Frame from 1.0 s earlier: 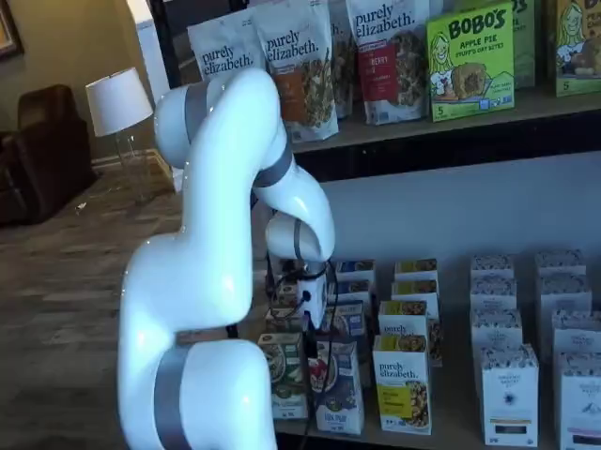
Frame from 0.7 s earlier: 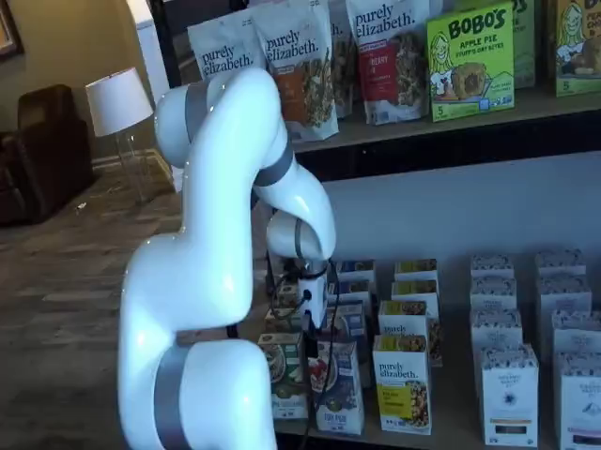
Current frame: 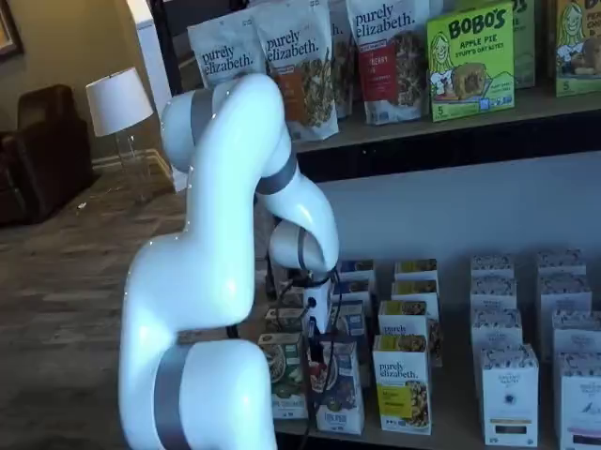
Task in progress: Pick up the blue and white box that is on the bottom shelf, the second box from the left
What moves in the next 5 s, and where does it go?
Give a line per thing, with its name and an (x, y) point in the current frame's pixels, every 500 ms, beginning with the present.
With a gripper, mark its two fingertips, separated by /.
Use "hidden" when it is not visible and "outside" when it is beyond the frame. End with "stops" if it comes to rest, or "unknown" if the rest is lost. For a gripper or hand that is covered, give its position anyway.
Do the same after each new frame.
gripper: (318, 358)/(326, 329) (323, 358)/(330, 330) (326, 359)/(333, 332) (328, 360)/(334, 333) (330, 363)/(336, 336) (330, 367)/(337, 341) (333, 374)/(339, 348) (332, 379)/(338, 353) (331, 381)/(337, 357) (331, 380)/(336, 359) (330, 380)/(335, 362)

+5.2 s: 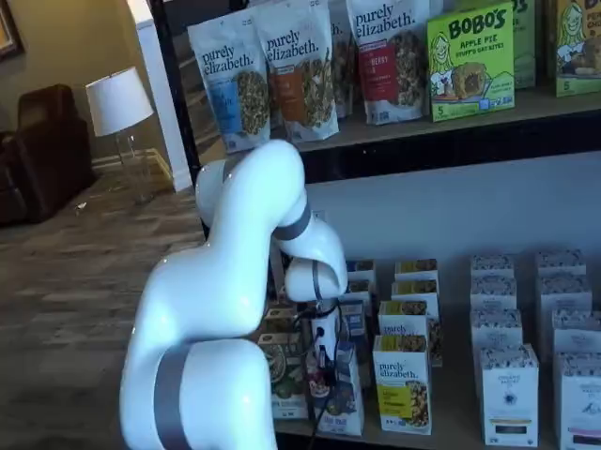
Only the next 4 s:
blue and white box: (336, 387) (337, 390) (333, 389) (327, 389) (323, 388) (319, 387) stops
gripper: (332, 380)/(336, 363) (333, 378)/(337, 361) (329, 377)/(333, 360) (323, 379)/(327, 361) (317, 380)/(322, 362) (315, 379)/(320, 360) (315, 377)/(320, 358) (314, 376)/(320, 357) (313, 370)/(319, 350)

